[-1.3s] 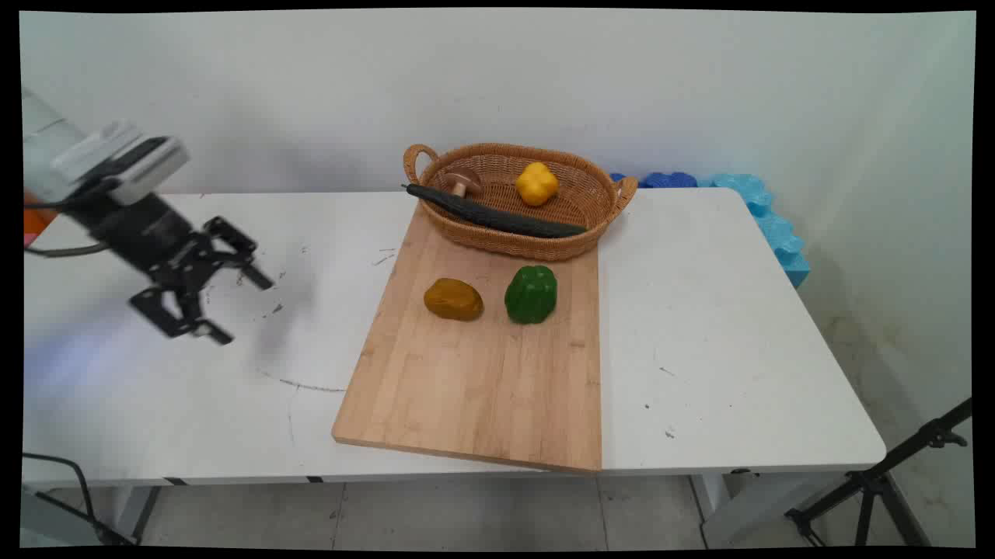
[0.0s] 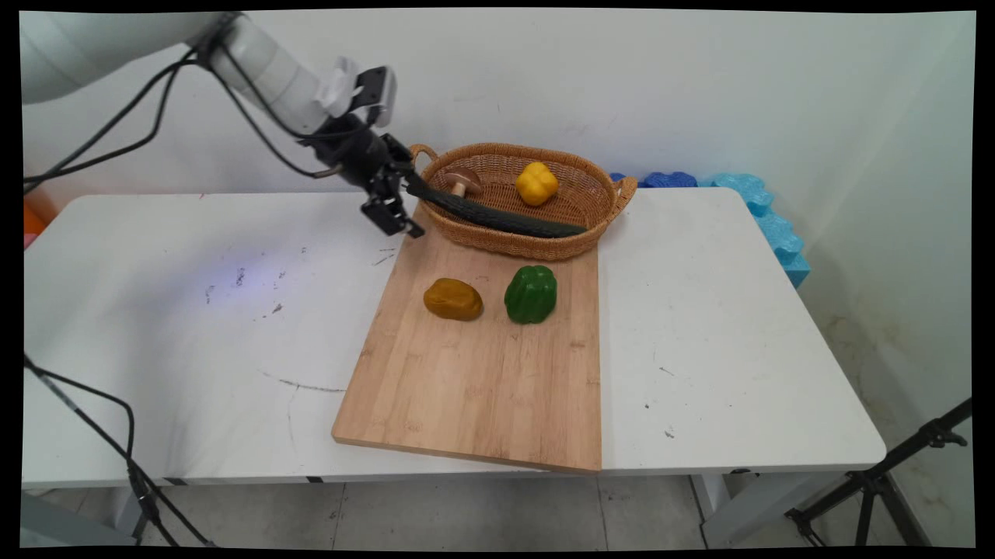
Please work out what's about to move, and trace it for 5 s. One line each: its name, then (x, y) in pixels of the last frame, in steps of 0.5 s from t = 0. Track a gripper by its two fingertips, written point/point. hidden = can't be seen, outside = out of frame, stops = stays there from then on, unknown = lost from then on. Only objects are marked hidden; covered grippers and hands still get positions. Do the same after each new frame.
long dark green cucumber: (497, 217) (497, 217) (497, 217) (499, 217) (502, 218) (505, 219) (499, 213) (485, 202) (462, 197) (438, 193) (420, 229)
black robot gripper: (420, 233)/(426, 191) (447, 224)/(452, 181) (461, 221)/(469, 180) (469, 220)/(478, 185) (476, 221)/(484, 195) (478, 222)/(486, 205) (471, 216)/(479, 199) (456, 206)/(463, 188) (432, 203)/(441, 184) (409, 200)/(418, 180) (389, 239)/(398, 218)

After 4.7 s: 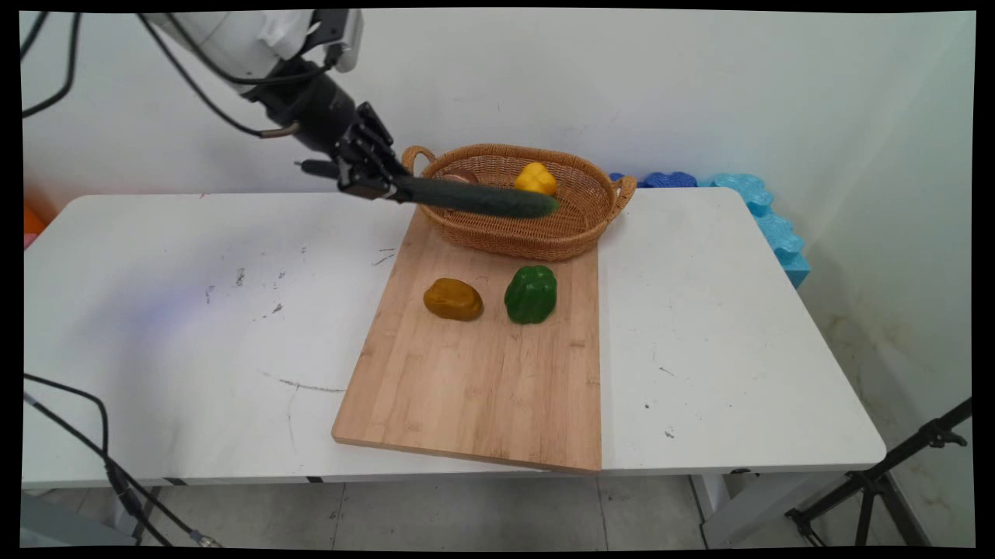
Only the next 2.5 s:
long dark green cucumber: (431, 191) (415, 248) (410, 309) (431, 334) (452, 360) (471, 384)
black robot gripper: (401, 199)/(410, 179) (384, 259)/(393, 238) (381, 321)/(390, 300) (402, 348)/(411, 326) (423, 375)/(433, 353) (443, 401)/(452, 377)

